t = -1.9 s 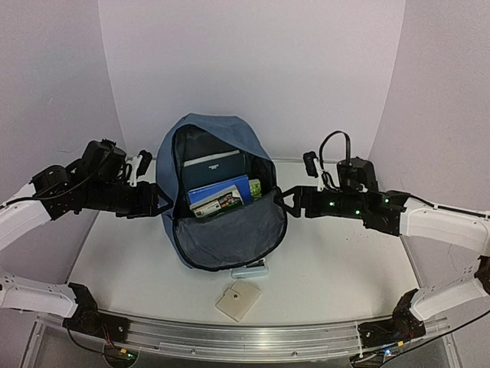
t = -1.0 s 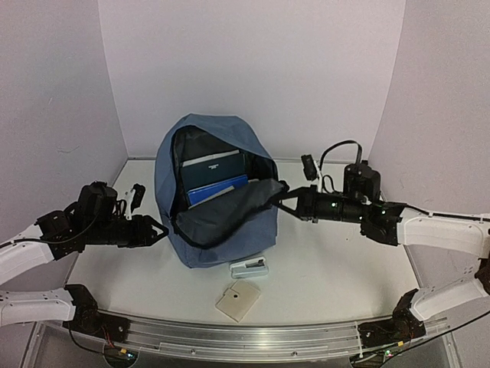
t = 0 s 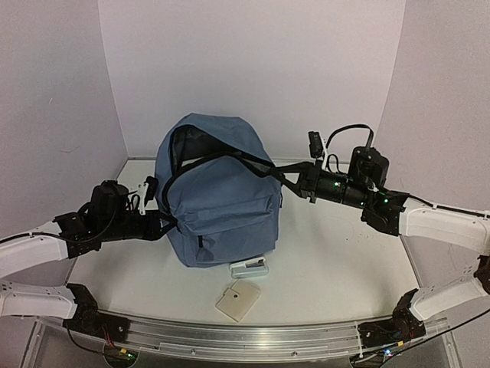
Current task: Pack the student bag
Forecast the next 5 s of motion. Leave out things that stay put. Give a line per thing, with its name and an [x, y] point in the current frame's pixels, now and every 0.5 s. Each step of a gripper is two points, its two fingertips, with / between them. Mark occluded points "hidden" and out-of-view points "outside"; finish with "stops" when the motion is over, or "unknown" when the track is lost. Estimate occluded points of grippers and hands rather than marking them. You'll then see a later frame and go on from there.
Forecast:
robot's left gripper: [174, 221]/[174, 221] [163, 220]/[163, 220] [165, 200]/[165, 200] [171, 201]/[172, 201] [180, 203]/[180, 203] [181, 210]/[181, 210] [180, 209]/[180, 209] [180, 210]/[180, 210] [172, 211]/[172, 211] [174, 206]/[174, 206] [174, 204]/[175, 204]
robot's right gripper: [273, 173]/[273, 173] [271, 174]/[271, 175] [272, 183]/[272, 183] [273, 184]/[273, 184] [266, 182]/[278, 185] [247, 197]/[257, 188] [179, 264]/[197, 245] [187, 239]/[206, 228] [201, 235]/[202, 234] [195, 239]/[196, 238] [194, 238]/[198, 236]

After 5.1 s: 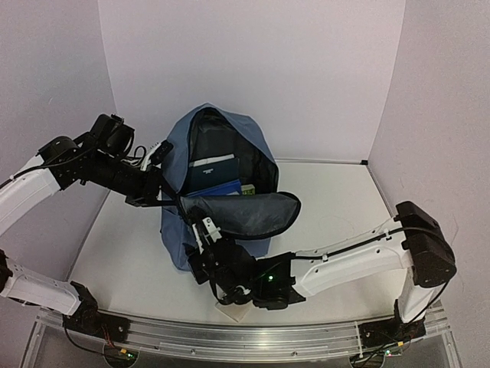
robot's left gripper: [179, 201]/[180, 201] [184, 200]/[184, 200] [184, 203]/[184, 203] [185, 205]/[185, 205] [185, 205]/[185, 205] [182, 206]/[183, 206] [183, 206]/[183, 206] [184, 206]/[184, 206] [182, 204]/[185, 204] [150, 204]/[168, 205] [169, 210]/[175, 211]
robot's right gripper: [186, 245]/[203, 236] [184, 234]/[202, 227] [185, 214]/[197, 213] [181, 211]/[188, 210] [183, 207]/[192, 206] [179, 209]/[186, 208] [180, 227]/[186, 225] [181, 216]/[190, 215] [180, 213]/[181, 213] [184, 209]/[185, 209] [189, 210]/[190, 210]

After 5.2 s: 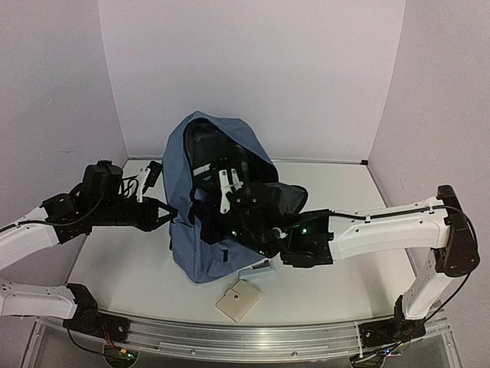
robot's left gripper: [175, 212]/[175, 212] [173, 218]/[173, 218] [165, 218]/[165, 218] [148, 191]/[165, 192] [179, 135]/[196, 144] [193, 145]/[198, 148] [187, 147]/[188, 147] [181, 146]/[182, 146] [181, 144]/[187, 148] [229, 122]/[245, 142] [237, 144]/[242, 151]
robot's right gripper: [196, 207]/[197, 207] [205, 182]/[206, 181] [211, 149]/[212, 149] [203, 144]/[204, 144] [205, 142]/[206, 142] [205, 142]/[206, 142] [230, 138]/[231, 138] [260, 156]/[261, 156] [271, 158]/[271, 158] [260, 156]/[260, 156] [253, 169]/[254, 169]

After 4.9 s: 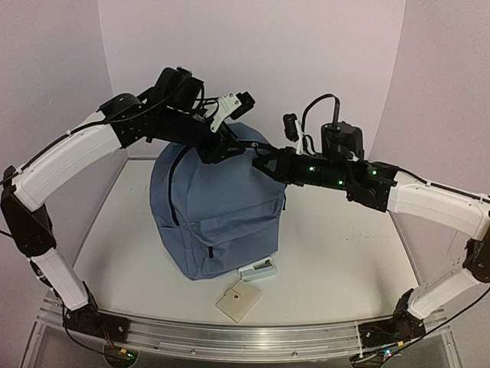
robot's left gripper: [237, 141]/[244, 152] [236, 146]/[236, 147] [234, 139]/[235, 140] [226, 136]/[227, 136] [222, 134]/[223, 134] [205, 126]/[220, 136] [159, 130]/[189, 142] [127, 165]/[158, 172] [152, 186]/[172, 192] [161, 188]/[163, 189] [157, 187]/[158, 187]
robot's right gripper: [255, 163]/[255, 164] [267, 160]/[268, 161] [278, 169]/[279, 169] [293, 201]/[294, 201] [287, 209]/[287, 209] [260, 227]/[274, 227] [208, 256]/[220, 254] [194, 248]/[205, 247] [196, 244]/[203, 243] [201, 242]/[201, 242] [210, 241]/[211, 241]

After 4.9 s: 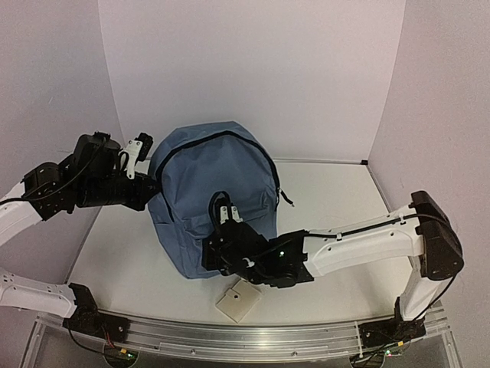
blue backpack: [214, 198] [216, 198] [218, 198] stops
robot's left gripper: [158, 187]/[159, 188] [155, 188]/[156, 188] [153, 188]/[154, 189] [145, 183]/[160, 189] [193, 128]/[207, 135] [256, 168]/[269, 177] [253, 201]/[267, 211] [256, 219]/[265, 224] [255, 220]/[261, 222] [254, 221]/[259, 223] [240, 216]/[244, 219]
robot's right gripper: [207, 242]/[208, 242] [229, 237]/[230, 237] [265, 224]/[266, 224] [281, 212]/[281, 213] [283, 205]/[284, 206] [281, 205]/[281, 205] [280, 205]/[281, 205] [282, 210]/[283, 210] [276, 202]/[287, 208] [263, 221]/[271, 226] [274, 226]/[275, 227]

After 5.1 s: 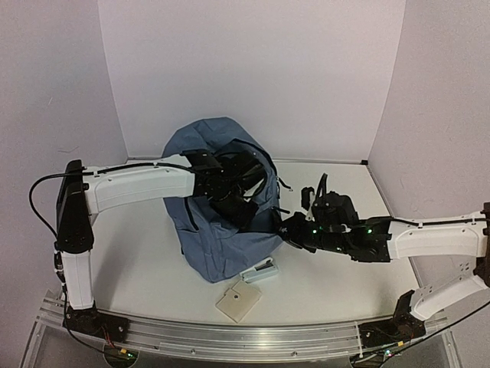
beige snap wallet: [238, 301] [238, 301] [238, 301] [238, 301] [238, 301] [238, 301] [242, 296] [253, 282] [264, 266] [270, 242] [267, 238]
robot's left gripper: [240, 217]/[244, 219] [245, 220]/[259, 229] [248, 267]/[258, 277] [226, 298]/[236, 306] [225, 299]/[237, 306] [225, 300]/[237, 308] [226, 301]/[238, 308] [224, 299]/[239, 308] [229, 260]/[254, 271] [250, 230]/[269, 235] [263, 221]/[265, 221]
robot's right gripper: [276, 228]/[277, 228] [277, 229]/[278, 230] [276, 230]/[276, 230] [268, 235]/[280, 241] [260, 280]/[272, 287] [252, 294]/[263, 300] [246, 294]/[254, 298] [254, 289]/[254, 290] [283, 251]/[283, 252] [292, 230]/[292, 230] [291, 226]/[293, 226]

